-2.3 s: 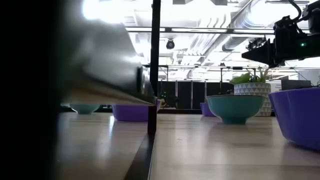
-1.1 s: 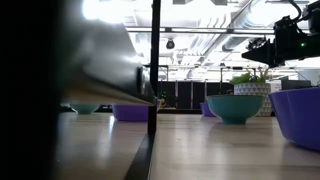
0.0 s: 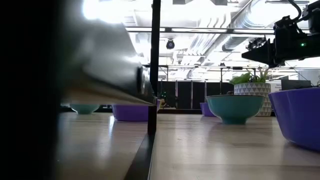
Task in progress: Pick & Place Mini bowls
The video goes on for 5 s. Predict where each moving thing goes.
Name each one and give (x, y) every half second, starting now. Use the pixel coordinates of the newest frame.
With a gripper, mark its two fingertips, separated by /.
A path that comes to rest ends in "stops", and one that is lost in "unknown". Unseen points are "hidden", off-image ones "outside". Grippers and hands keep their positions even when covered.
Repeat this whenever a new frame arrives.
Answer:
robot's left gripper: (86, 48)/(86, 48) (88, 42)/(88, 42) (99, 47)/(99, 47) (121, 56)/(121, 56) (134, 51)/(134, 50) (128, 66)/(126, 63) (122, 91)/(117, 89) (122, 100)/(117, 102) (120, 101)/(120, 101) (128, 71)/(128, 71) (83, 35)/(83, 35)

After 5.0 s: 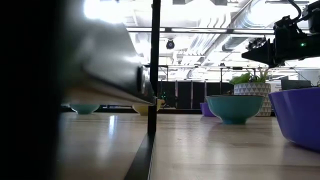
robot's left gripper: (83, 35)/(83, 35) outside outside outside outside outside outside outside outside outside outside

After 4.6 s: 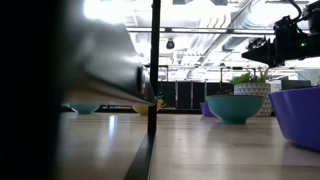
robot's left gripper: outside outside (100, 12)/(100, 12) (125, 27)/(125, 27) (123, 56)/(123, 56) (126, 51)/(126, 51) (126, 53)/(126, 53) (126, 54)/(126, 54) (126, 54)/(126, 54) (125, 56)/(125, 56) (125, 59)/(125, 59)
robot's right gripper: (242, 56)/(242, 56) (242, 56)/(242, 56) (242, 56)/(242, 56) (242, 54)/(242, 54) (243, 44)/(243, 44) (240, 51)/(240, 51) (260, 72)/(260, 72) (296, 80)/(297, 81) (314, 103)/(314, 99) outside (306, 88)/(306, 87)

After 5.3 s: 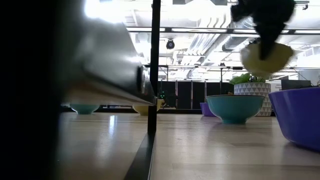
yellow bowl: (266, 60) (200, 74) (155, 93) (150, 105) (149, 107) (149, 107) (149, 107) (149, 107) (149, 107) (149, 107) (146, 95)
robot's left gripper: (125, 59)/(125, 59) (118, 63)/(118, 63) (117, 64)/(117, 64) (117, 64)/(117, 64) (117, 64)/(117, 64) (128, 53)/(128, 53) (125, 50)/(124, 48) (142, 67)/(140, 63) (149, 80)/(148, 78) (143, 97)/(140, 100) (141, 102)/(140, 102)
robot's right gripper: (262, 60)/(262, 60) (194, 57)/(193, 57) (164, 101)/(163, 101) (158, 105)/(156, 104) (162, 74)/(158, 73) (190, 57)/(190, 57) (220, 55)/(220, 55) (223, 56)/(223, 56) (226, 61)/(226, 61) (226, 58)/(226, 58) (226, 58)/(226, 58)

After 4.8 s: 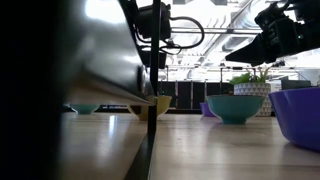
yellow bowl: (149, 107) (143, 77) hidden hidden hidden hidden hidden hidden hidden hidden hidden
robot's left gripper: (141, 103)/(139, 106) (139, 86)/(139, 86) (90, 35)/(90, 34) outside outside outside outside outside outside outside outside

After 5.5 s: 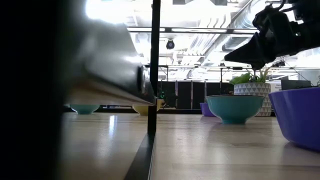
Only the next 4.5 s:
teal bowl: (235, 109) (235, 109) (235, 109) (232, 107) (209, 97) (165, 98) (157, 106) stops
robot's left gripper: (122, 16)/(122, 16) (133, 42)/(133, 42) (135, 47)/(135, 47) (133, 49)/(133, 49) (131, 57)/(131, 57) (123, 61)/(123, 61) (121, 65)/(121, 65) (130, 62)/(130, 62) (127, 60)/(127, 59) (131, 58)/(128, 54)
robot's right gripper: (225, 58)/(225, 58) (229, 54)/(229, 55) (256, 90)/(249, 89) (254, 112)/(250, 110) (214, 90)/(214, 90) (170, 105)/(170, 105) (165, 97)/(161, 94) (195, 77)/(192, 75) (219, 63)/(219, 63) (230, 63)/(230, 63)

